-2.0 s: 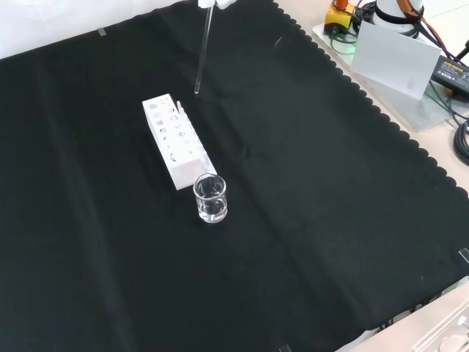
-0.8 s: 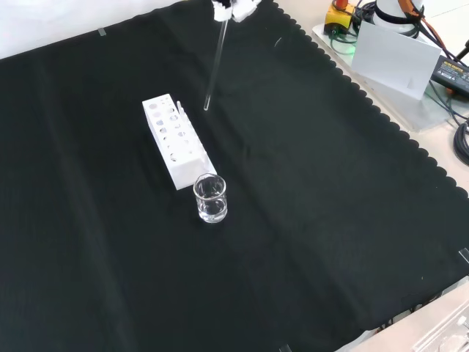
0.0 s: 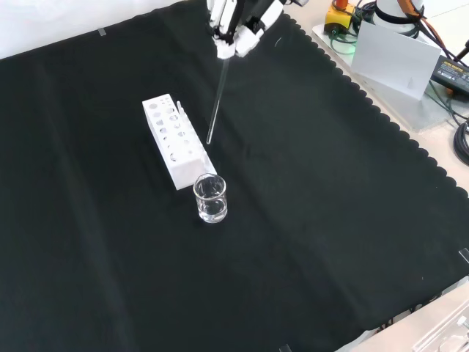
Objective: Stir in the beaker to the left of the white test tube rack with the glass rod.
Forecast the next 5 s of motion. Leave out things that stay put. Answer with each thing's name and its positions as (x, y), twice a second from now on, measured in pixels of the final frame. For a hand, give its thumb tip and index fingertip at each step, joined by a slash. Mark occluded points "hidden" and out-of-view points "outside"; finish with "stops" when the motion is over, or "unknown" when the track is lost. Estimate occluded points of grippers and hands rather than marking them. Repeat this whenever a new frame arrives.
glass stirring rod: (219, 93) (222, 119) (218, 135) (212, 142) (209, 151) (212, 158) (219, 159) (218, 163) (212, 168) (200, 162) (204, 160)
white five-fingered robot hand: (238, 51)/(226, 54) (240, 78)/(229, 84) (234, 97)/(224, 102) (227, 104)/(215, 109) (223, 114)/(212, 120) (226, 123)/(215, 129) (232, 126)/(222, 132) (231, 131)/(220, 138) (223, 138)/(213, 144) (209, 130)/(199, 136) (214, 125)/(204, 132)

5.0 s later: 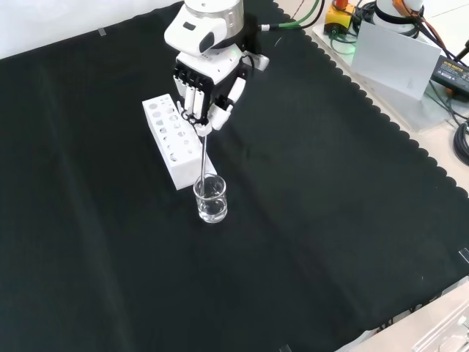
glass stirring rod: (204, 160) (215, 169) (210, 178) (201, 168) (210, 164) (215, 177) (212, 179) (204, 171) (206, 165) (217, 170) (212, 172)
white five-fingered robot hand: (214, 125)/(204, 132) (224, 139)/(215, 147) (217, 149)/(208, 156) (206, 137)/(197, 145) (218, 132)/(208, 140) (223, 148)/(213, 157) (219, 151)/(210, 159) (210, 141)/(201, 148) (211, 133)/(203, 141) (224, 140)/(215, 148) (220, 143)/(211, 150)

